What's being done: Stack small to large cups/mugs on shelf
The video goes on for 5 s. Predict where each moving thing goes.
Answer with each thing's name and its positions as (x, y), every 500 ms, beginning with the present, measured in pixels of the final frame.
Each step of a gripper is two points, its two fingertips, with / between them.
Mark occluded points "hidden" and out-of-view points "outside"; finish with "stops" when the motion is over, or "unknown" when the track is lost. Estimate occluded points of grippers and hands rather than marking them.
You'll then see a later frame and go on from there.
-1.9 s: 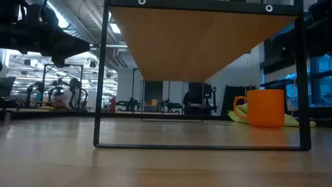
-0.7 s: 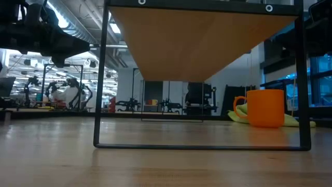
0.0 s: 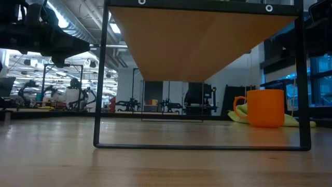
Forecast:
robot's left gripper: (89, 47)/(89, 45) (89, 47)/(89, 45) (89, 47)/(88, 45) (89, 41)/(88, 38) (90, 40)/(90, 37) (85, 9)/(84, 5) (53, 2)/outside outside outside outside outside
robot's right gripper: (274, 35)/(271, 36) (273, 36)/(270, 37) (273, 14)/(271, 15) (272, 15)/(270, 17) (272, 14)/(270, 15) (273, 10)/(271, 11) (271, 0)/(269, 2) (270, 2)/(268, 4) outside outside (272, 8)/(273, 9)

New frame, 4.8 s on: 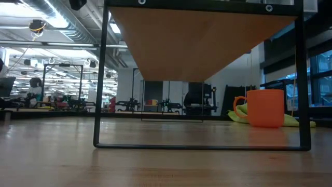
orange mug: (262, 108) (262, 108) (262, 108) (262, 108) (262, 108) (262, 108) (259, 96) hidden hidden hidden hidden
robot's left gripper: outside outside (90, 3)/(90, 1) (87, 9)/(86, 7) (85, 14)/(85, 12) (85, 16)/(85, 14) (87, 18)/(87, 17) (87, 18)/(87, 17) (83, 27)/(84, 25) (86, 33)/(86, 32) (86, 33)/(86, 32)
robot's right gripper: outside (283, 24)/(283, 24) (296, 56)/(297, 56) (276, 73)/(277, 73) (267, 85)/(278, 85) (267, 99)/(279, 100) (272, 98)/(274, 98) (258, 42)/(258, 42) (202, 39)/(203, 40) (185, 46)/(185, 47) (186, 47)/(187, 48)

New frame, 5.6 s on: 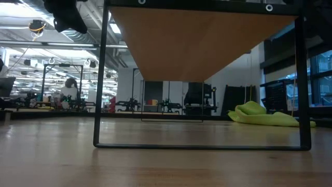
robot's left gripper: (86, 32)/(85, 31) (68, 43)/(68, 42) (61, 46)/(60, 44) (52, 49)/(51, 47) (52, 49)/(50, 47) (53, 50)/(52, 48) (56, 51)/(55, 49) (57, 51)/(55, 49) (58, 52)/(57, 50) (61, 51)/(60, 49) (67, 51)/(66, 49)
robot's right gripper: (185, 37)/(189, 39) outside outside/(328, 4) outside outside outside outside outside outside outside outside

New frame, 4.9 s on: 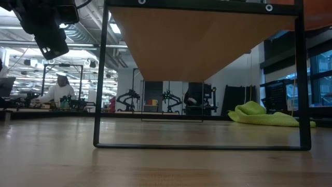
orange mug: (307, 8) (254, 1) (236, 0) hidden hidden hidden hidden hidden hidden hidden hidden
robot's left gripper: (66, 51)/(65, 49) (69, 52)/(68, 50) (73, 53)/(73, 52) (86, 53)/(86, 51) (87, 53)/(88, 52) (87, 54)/(88, 53) (84, 62)/(85, 61) (97, 55)/(98, 53) (93, 71)/(94, 70) (102, 71)/(103, 69) (105, 67)/(106, 65)
robot's right gripper: outside (254, 17)/(254, 18) (230, 23)/(231, 24) (211, 28)/(212, 29) (200, 28)/(200, 29) (198, 29)/(198, 30) (190, 14)/(190, 15) (191, 14)/(191, 16) (195, 14)/(196, 16) (195, 12)/(196, 14) outside/(192, 1)

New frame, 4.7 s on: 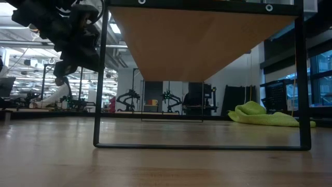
robot's left gripper: (102, 70)/(103, 69) (105, 66)/(106, 65) (110, 60)/(111, 58) (110, 59)/(110, 57) stops
robot's right gripper: (196, 11)/(196, 13) (194, 5)/(194, 6) (192, 26)/(193, 28) (193, 24)/(194, 25) (196, 30)/(197, 31) (196, 34)/(197, 35) (193, 28)/(195, 31) (195, 25)/(198, 28) (195, 26)/(198, 29) (193, 30)/(195, 33) (191, 30)/(195, 34)

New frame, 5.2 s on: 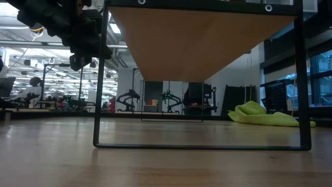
robot's left gripper: (109, 57)/(109, 55) (109, 58)/(109, 56) (107, 58)/(107, 57) (107, 58)/(107, 57) (107, 58)/(107, 56) (106, 58)/(106, 56) (106, 58)/(106, 56) (106, 57)/(106, 56) (53, 39)/(52, 37) outside outside
robot's right gripper: (186, 30)/(190, 34) (185, 30)/(188, 33) (181, 27)/(185, 32) (183, 16)/(187, 21) (209, 16)/(209, 17) (204, 23)/(205, 23) (195, 32)/(195, 32) (217, 39)/(217, 39) (223, 9)/(223, 9) outside/(231, 3) outside

